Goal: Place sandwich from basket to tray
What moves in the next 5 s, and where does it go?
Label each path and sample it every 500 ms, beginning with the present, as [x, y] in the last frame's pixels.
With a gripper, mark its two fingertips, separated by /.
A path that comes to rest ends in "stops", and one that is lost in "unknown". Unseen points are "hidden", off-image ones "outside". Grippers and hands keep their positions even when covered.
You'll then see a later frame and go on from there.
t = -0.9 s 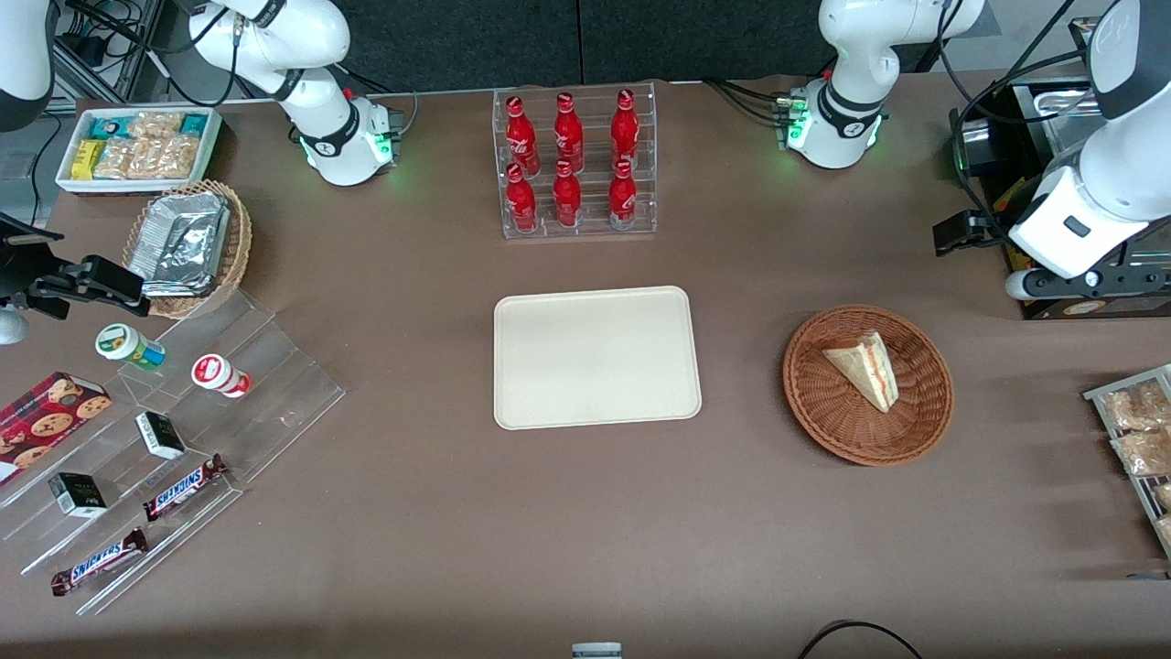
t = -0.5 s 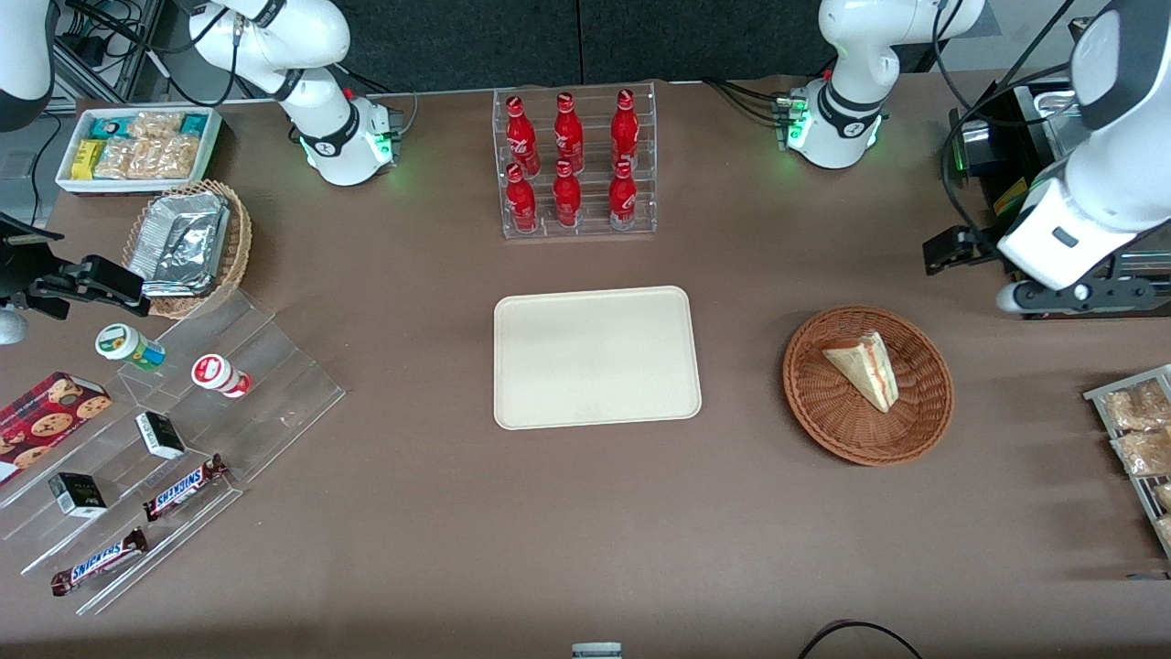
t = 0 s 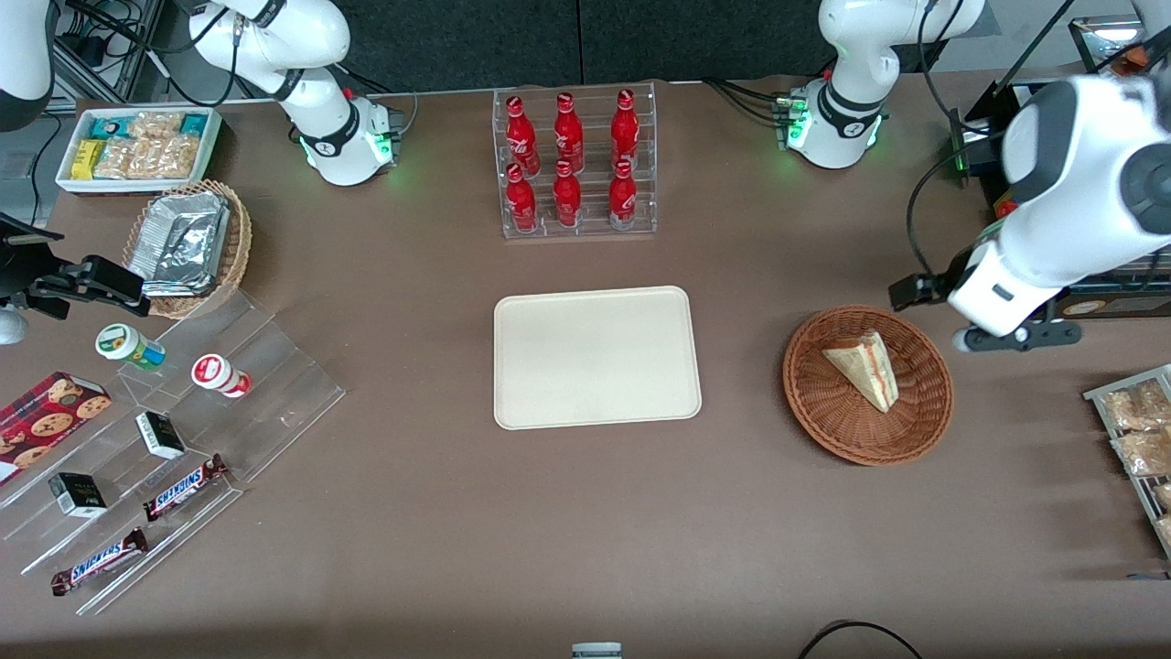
triangular sandwich: [865, 368] [865, 368] [865, 368] [865, 368] [863, 367] [847, 365] [832, 362] [790, 360] [715, 358] [639, 357] [620, 357]
gripper: [897, 306]/[960, 300] [873, 351]/[921, 328] [861, 356]/[902, 329] [859, 364]/[895, 336] [858, 361]/[878, 342] [863, 359]/[872, 350] [855, 357]/[862, 351] [780, 335]/[789, 331] [692, 332]/[700, 330] [638, 334]/[646, 333] [620, 337]/[628, 336]

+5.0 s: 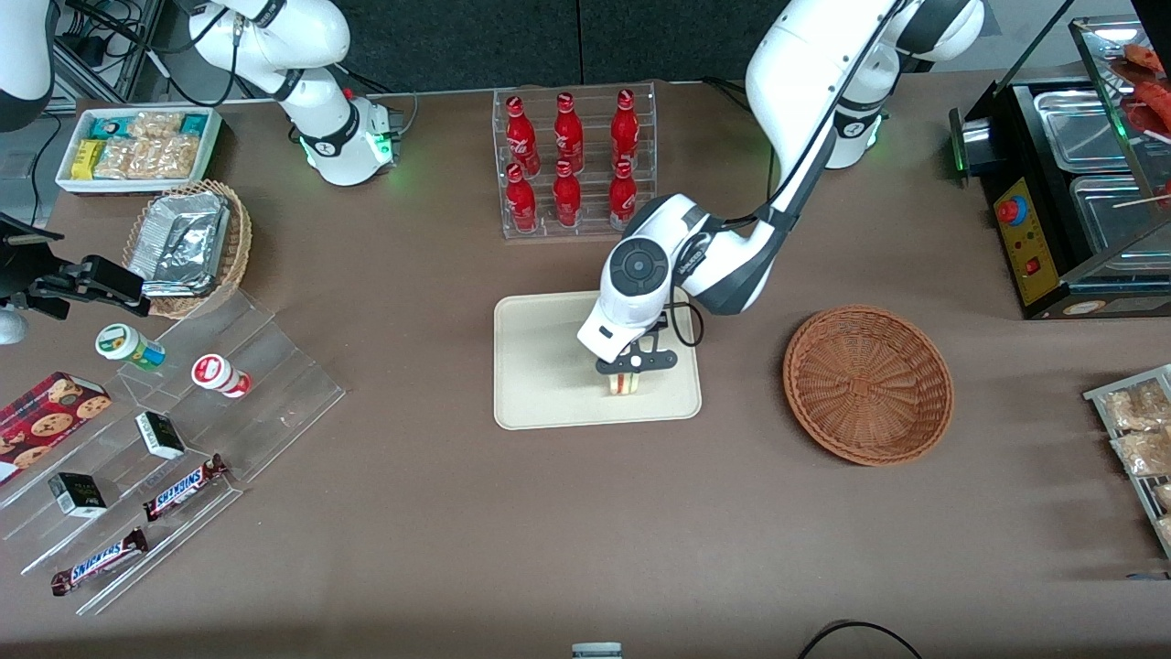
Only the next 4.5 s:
gripper: [621, 337]/[629, 336] [612, 338]/[620, 338] [603, 341]/[633, 338] [590, 348]/[639, 343] [621, 346]/[673, 340] [699, 355]/[757, 350] [800, 355]/[860, 353] [869, 335]/[931, 333] [905, 292]/[972, 292] [941, 270]/[1010, 270]

